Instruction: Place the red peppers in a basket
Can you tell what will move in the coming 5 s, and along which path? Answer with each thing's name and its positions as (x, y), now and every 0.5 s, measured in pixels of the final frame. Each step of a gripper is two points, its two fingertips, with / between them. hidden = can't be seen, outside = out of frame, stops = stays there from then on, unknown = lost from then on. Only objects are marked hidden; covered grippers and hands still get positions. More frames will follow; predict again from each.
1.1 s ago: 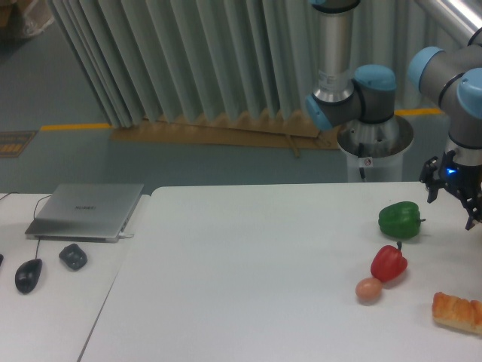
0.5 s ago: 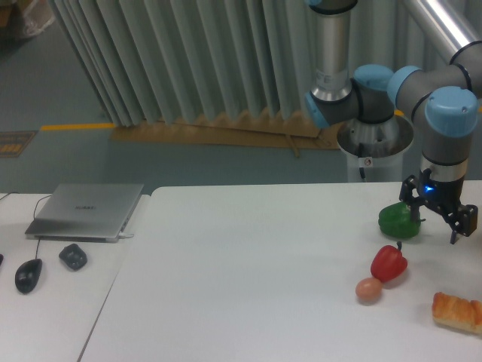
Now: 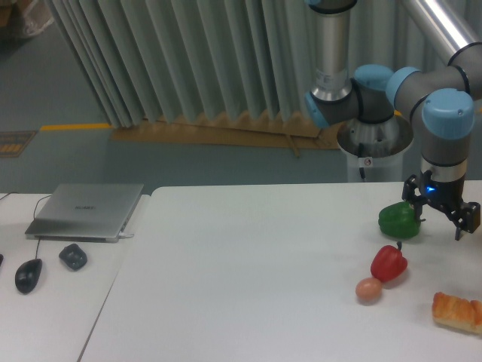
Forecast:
red bell pepper: (389, 264) (389, 264) (389, 264) (389, 264) (389, 264) (389, 264) (389, 264) (389, 264) (388, 264) (389, 263) (402, 259)
gripper: (467, 232)/(427, 214) (465, 229)/(428, 211) (461, 235)/(419, 219) (447, 243)/(405, 235) (426, 254)/(384, 246) (411, 261)/(370, 253) (415, 264)/(377, 250) (418, 265)/(379, 251) (417, 265)/(379, 252) (408, 265)/(388, 258) (411, 263)/(394, 257)

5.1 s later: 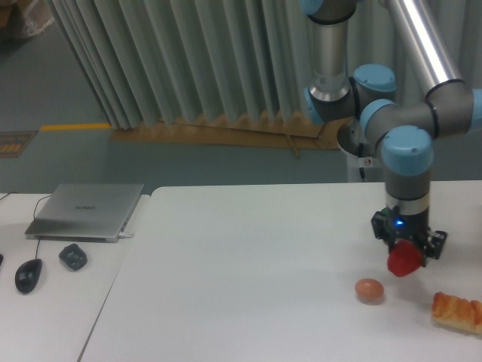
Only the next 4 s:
red bell pepper: (405, 258) (454, 241) (473, 229) hidden hidden hidden hidden hidden hidden
gripper: (419, 259)/(402, 254) (477, 243)/(459, 235) outside outside outside outside outside outside outside/(479, 229)

